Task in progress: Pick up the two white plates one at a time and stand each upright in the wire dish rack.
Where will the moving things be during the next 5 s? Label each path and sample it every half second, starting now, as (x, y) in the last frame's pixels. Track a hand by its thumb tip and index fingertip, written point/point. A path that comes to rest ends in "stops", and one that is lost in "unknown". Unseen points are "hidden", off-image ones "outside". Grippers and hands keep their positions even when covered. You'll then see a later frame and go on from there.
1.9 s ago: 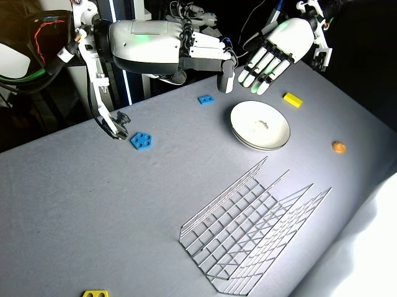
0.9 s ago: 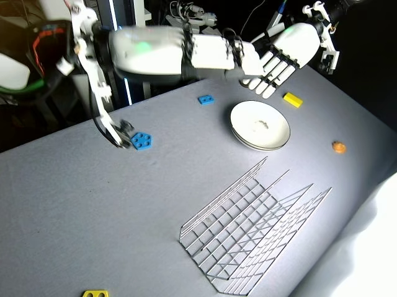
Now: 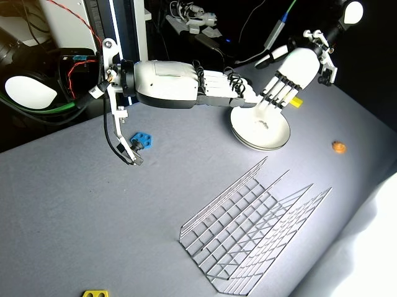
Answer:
white plate: (260, 124) (260, 124) (260, 124) (260, 124) (260, 124) (253, 127) (251, 128) stops
left robot hand: (198, 94) (197, 88) (195, 85) (195, 83) (194, 84) (202, 101) (215, 129) (223, 144) (227, 144) (233, 147) (231, 143)
right robot hand: (256, 66)/(258, 108) (256, 75)/(257, 113) (259, 78)/(261, 116) (259, 78)/(261, 116) (258, 79)/(260, 116) (244, 82)/(246, 119) (241, 84)/(244, 122) (238, 85)/(244, 124) (238, 85)/(244, 124) (239, 85)/(245, 124) (241, 83)/(248, 119)

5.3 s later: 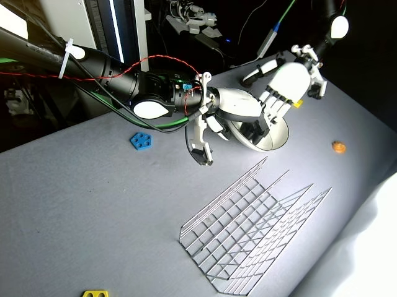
white plate: (249, 126) (248, 125) (248, 123) (252, 117) (261, 104) (271, 93) (271, 103) (273, 113) (279, 126) (284, 144) (289, 152)
left robot hand: (228, 139) (229, 132) (230, 124) (236, 107) (247, 90) (255, 76) (255, 82) (257, 89) (263, 98) (268, 117) (272, 125)
right robot hand: (243, 82)/(251, 115) (256, 67)/(266, 105) (266, 55)/(279, 96) (270, 53)/(283, 95) (278, 49)/(287, 95) (284, 50)/(288, 96) (287, 51)/(289, 98) (287, 55)/(289, 102) (280, 64)/(285, 108) (273, 69)/(280, 112) (272, 70)/(279, 113)

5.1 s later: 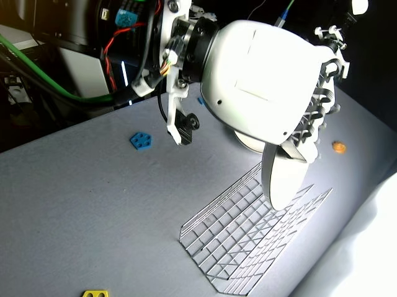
white plate: (290, 153) (289, 164) (290, 161) (284, 164) (276, 185) (276, 195) (264, 209) (257, 221) (256, 227) (253, 235) (246, 239)
wire dish rack: (252, 230) (252, 230) (252, 230) (252, 230) (252, 230) (255, 232) (256, 233) stops
left robot hand: (272, 126) (269, 137) (269, 136) (264, 140) (258, 164) (259, 178) (252, 189) (253, 195) (255, 199) (251, 208) (244, 215)
right robot hand: (272, 70)/(279, 113) (269, 71)/(278, 114) (267, 72)/(277, 115) (266, 74)/(277, 116) (263, 81)/(275, 119) (262, 84)/(273, 122) stops

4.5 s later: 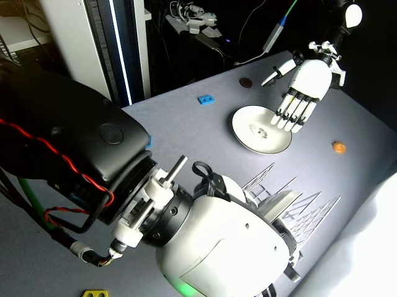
white plate: (253, 235) (246, 239) (244, 244) (247, 246) (247, 246) (247, 246) hidden (247, 246) stops
white plate: (262, 130) (262, 130) (262, 130) (262, 130) (262, 130) (262, 130) (265, 128) hidden (272, 127) stops
left robot hand: (251, 208) (244, 215) (243, 221) (253, 214) (262, 209) (271, 202) (283, 191) (283, 140) (271, 113) (256, 103) (235, 126)

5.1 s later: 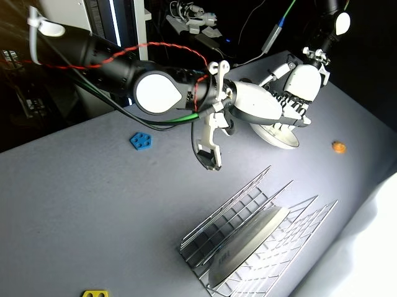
white plate: (272, 127) (272, 127) (272, 127) (272, 127) (272, 127) (269, 126) (268, 127) (260, 126) (259, 121) (269, 111) (275, 106)
left robot hand: (231, 132) (240, 134) (247, 136) (250, 139) (254, 142) (250, 139) (248, 139) (240, 134) (245, 121) (254, 102) (262, 93)
right robot hand: (259, 87)/(269, 126) (258, 87)/(269, 126) (258, 87)/(269, 126) (258, 87)/(269, 126) (258, 87)/(269, 126) (257, 86)/(269, 124) (257, 85)/(271, 122) (267, 71)/(281, 112) (270, 60)/(285, 103) (276, 51)/(292, 98) (283, 48)/(298, 95)

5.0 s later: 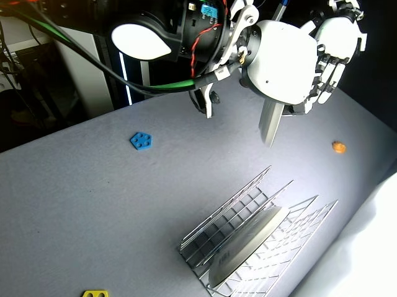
white plate: (247, 246) (247, 246) (247, 246) (247, 246) (247, 246) (247, 246) (247, 246) (247, 246) (247, 246) (247, 247) (243, 253)
white plate: (275, 106) (285, 118) (286, 133) (282, 142) (280, 153) (278, 164) (275, 172) (271, 180) (270, 185) (268, 188) (265, 192)
left robot hand: (262, 93) (272, 99) (272, 112) (268, 122) (266, 134) (265, 145) (261, 153) (258, 162) (256, 168) (253, 174) (251, 179)
right robot hand: (283, 48)/(298, 95) (282, 50)/(298, 94) (280, 51)/(297, 94) (280, 53)/(296, 94) (279, 55)/(296, 95) (280, 55)/(296, 95) (280, 55)/(296, 95) (280, 55)/(296, 95) (279, 55)/(295, 95) (281, 56)/(297, 97) (282, 58)/(297, 97)

